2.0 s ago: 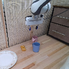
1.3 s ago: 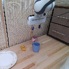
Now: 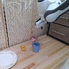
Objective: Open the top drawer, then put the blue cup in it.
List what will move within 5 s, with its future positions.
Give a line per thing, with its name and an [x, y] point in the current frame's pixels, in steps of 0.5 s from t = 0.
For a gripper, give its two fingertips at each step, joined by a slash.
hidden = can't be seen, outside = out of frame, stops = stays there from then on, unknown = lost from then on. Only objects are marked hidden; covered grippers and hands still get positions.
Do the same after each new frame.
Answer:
gripper: [47, 24]/[42, 28] [50, 24]/[45, 29] [53, 23]/[49, 28] [57, 20]/[52, 26] [61, 16]/[56, 22] [64, 15]/[59, 21] [66, 14]/[62, 20] outside/[65, 19] [66, 16]/[64, 22] [65, 17]/[64, 23] [65, 17]/[65, 19]

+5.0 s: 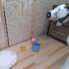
brown fabric drawer: [61, 16] [60, 17] [59, 18] [58, 19] stops
gripper: [65, 17]/[65, 19] [63, 18]/[62, 19] [60, 19]/[59, 21] [58, 21]/[57, 22] [58, 18]/[57, 21] [60, 16]/[56, 22] [56, 18]/[51, 24] [52, 21]/[47, 25] [49, 25]/[43, 28] [46, 30]/[40, 33] [44, 36]/[39, 38]

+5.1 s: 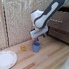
blue cup: [36, 47] [36, 47] [36, 47] [36, 47] [35, 47] [34, 43] [35, 35] [35, 27] [38, 18] [46, 8] [53, 2]
gripper: [44, 36]/[39, 39] [42, 42]/[37, 44] [43, 44]/[37, 47] [41, 45]/[38, 47] [38, 46]/[38, 46] [37, 41]/[37, 42] [38, 34]/[38, 34] [39, 26]/[39, 26] [42, 18]/[42, 18] [50, 7]/[50, 8] outside

